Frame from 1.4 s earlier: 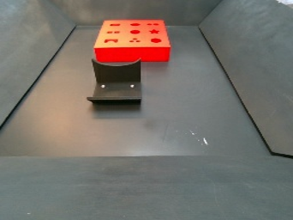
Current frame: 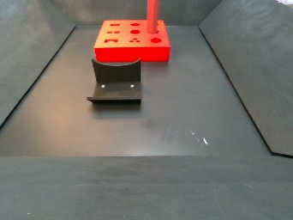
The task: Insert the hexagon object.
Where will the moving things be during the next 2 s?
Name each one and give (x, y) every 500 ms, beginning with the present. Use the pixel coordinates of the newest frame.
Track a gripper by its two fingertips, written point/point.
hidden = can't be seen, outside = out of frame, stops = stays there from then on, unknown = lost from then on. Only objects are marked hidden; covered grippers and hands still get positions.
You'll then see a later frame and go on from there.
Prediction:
red hexagonal peg: (152, 15) (154, 18) (157, 20) (157, 22) (157, 24)
robot gripper: outside outside (151, 0)/(164, 2) (151, 7)/(165, 8) (151, 16)/(164, 17)

